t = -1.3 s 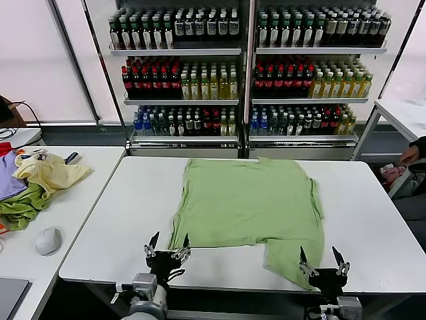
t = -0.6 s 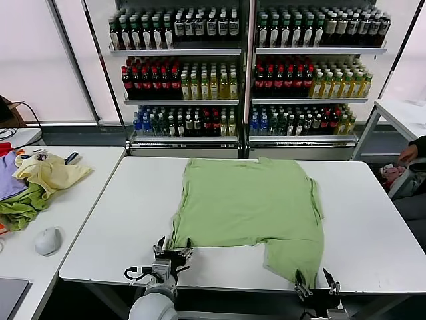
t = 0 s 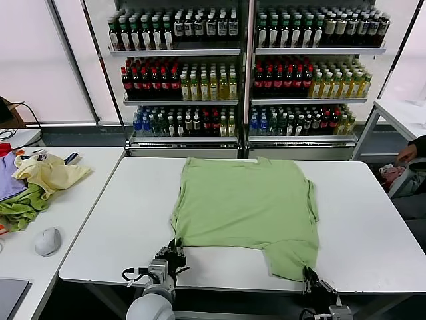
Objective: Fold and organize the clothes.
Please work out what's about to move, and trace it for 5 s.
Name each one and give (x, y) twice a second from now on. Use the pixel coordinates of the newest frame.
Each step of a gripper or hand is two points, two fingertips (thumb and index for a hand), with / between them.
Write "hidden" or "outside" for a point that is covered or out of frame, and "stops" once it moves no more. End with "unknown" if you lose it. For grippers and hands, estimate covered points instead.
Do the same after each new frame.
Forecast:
light green shirt: (248, 209) (246, 202) (244, 195) (242, 190) (242, 189) (243, 189) (245, 190) (247, 191) (248, 198) (246, 215) (243, 227)
human hand on the left: (401, 161)/(397, 160) (402, 160)/(397, 160) (402, 160)/(398, 159) (403, 160)/(398, 159) (403, 160)/(398, 159) (403, 160)/(398, 159) (403, 161)/(398, 160) (403, 161)/(399, 161) (403, 161)/(398, 160) (402, 160)/(396, 159) (405, 183)/(401, 182)
robot's left gripper: (175, 244)/(179, 244) (175, 228)/(177, 228) (180, 210)/(182, 211) (186, 198)/(187, 198) (184, 192)/(188, 193) (170, 196)/(188, 201) (171, 202)/(188, 205) (179, 206)/(183, 206) (180, 216)/(182, 216) (168, 244)/(169, 244) (148, 243)/(159, 245)
robot's right gripper: (307, 260)/(305, 261) (312, 223)/(309, 223) (312, 194)/(310, 194) (303, 178)/(301, 178) (295, 179)/(289, 180) (313, 194)/(292, 196) (313, 216)/(297, 216) (308, 221)/(305, 221) (310, 227)/(307, 227) (316, 245)/(313, 246) (323, 224)/(305, 225)

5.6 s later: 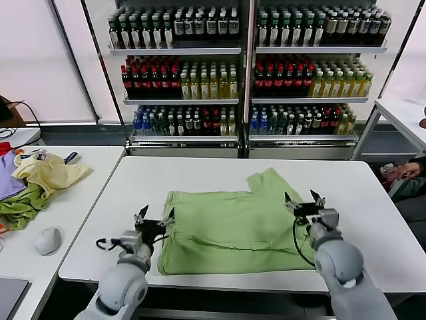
light green shirt: (242, 229) (242, 229) (240, 228) (239, 228) (238, 227) (238, 229) (240, 237) (240, 241) (240, 242) (224, 238) (198, 233)
robot's left gripper: (147, 207)/(173, 209) (159, 191)/(182, 194) (162, 194)/(180, 196) (171, 199)/(177, 199) (172, 195)/(173, 195) (169, 192)/(170, 192) (174, 209)/(175, 209) (170, 218)/(176, 220) (155, 227)/(177, 229) (159, 240)/(172, 240) (141, 227)/(143, 227)
robot's right gripper: (304, 186)/(280, 188) (292, 170)/(271, 172) (283, 176)/(265, 177) (274, 181)/(268, 181) (274, 175)/(273, 175) (283, 176)/(281, 176) (297, 199)/(295, 199) (302, 210)/(293, 210) (309, 213)/(285, 214) (309, 212)/(284, 212) (312, 207)/(286, 207)

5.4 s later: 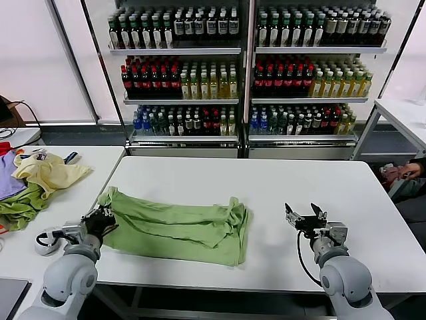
light green shirt: (177, 229) (191, 229) (203, 231) (210, 232) (208, 234) (208, 234) (208, 234) (207, 233) (168, 219) (132, 199) (160, 202)
human hand on the right: outside outside outside outside outside outside outside (421, 128)/(420, 149) (409, 89)/(401, 115) outside outside
robot's left gripper: (108, 202)/(110, 202) (153, 193)/(155, 193) (202, 198)/(203, 197) (227, 202)/(237, 201) (207, 203)/(229, 202) (169, 215)/(193, 216) (170, 226)/(185, 226) (179, 224)/(181, 224) (145, 205)/(146, 204) (123, 178)/(125, 177) (190, 187)/(192, 186)

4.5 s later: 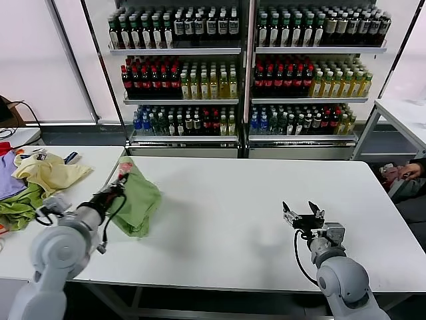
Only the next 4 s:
light green shirt: (132, 199) (160, 202) (189, 204) (211, 206) (211, 206) (212, 206) (226, 201) (238, 199) (244, 199)
robot's left gripper: (123, 178)/(125, 177) (190, 187)/(192, 186) (233, 186)/(243, 185) (209, 177)/(232, 174) (159, 182)/(185, 179) (143, 193)/(170, 191) (143, 196)/(170, 194) (146, 198)/(174, 196) (148, 200)/(176, 198)
robot's right gripper: (308, 203)/(283, 203) (312, 199)/(286, 199) (312, 196)/(286, 196) (296, 192)/(271, 193) (267, 191)/(243, 193) (252, 198)/(236, 200) (253, 196)/(249, 196) (273, 184)/(269, 184) (297, 177)/(277, 179)

